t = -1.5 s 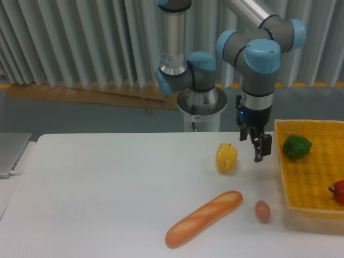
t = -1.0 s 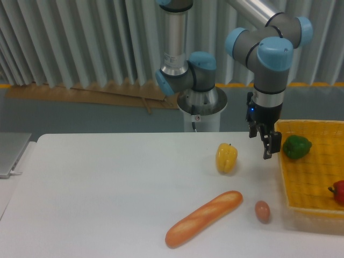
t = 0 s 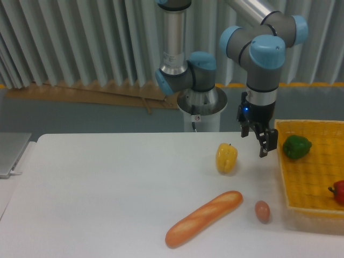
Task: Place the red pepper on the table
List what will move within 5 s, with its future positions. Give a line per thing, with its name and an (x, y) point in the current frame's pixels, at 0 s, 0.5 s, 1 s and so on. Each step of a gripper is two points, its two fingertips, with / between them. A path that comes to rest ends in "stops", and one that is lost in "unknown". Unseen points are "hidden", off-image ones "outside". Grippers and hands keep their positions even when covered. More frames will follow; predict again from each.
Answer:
black two-finger gripper: (263, 156)/(245, 136) (273, 157)/(255, 137) (283, 158)/(266, 138) (293, 160)/(276, 139) (308, 167)/(293, 146) (322, 174)/(310, 153) (336, 182)/(326, 161) (343, 190)/(338, 169) (341, 193)/(339, 172) outside outside

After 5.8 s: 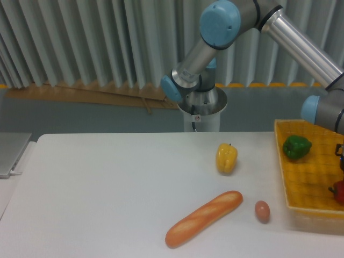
red bell pepper: (343, 192) (343, 191) (342, 189) (322, 179) (283, 168) (241, 164) (208, 167) (192, 172) (187, 182) (187, 192) (188, 199)
black two-finger gripper: outside outside outside (316, 188)/(315, 168) (285, 180)/(285, 161) (243, 176)/(243, 158) (211, 179)/(209, 161) (195, 185)/(193, 166) (189, 194)/(187, 176) (190, 205)/(188, 187) (190, 212)/(188, 193)

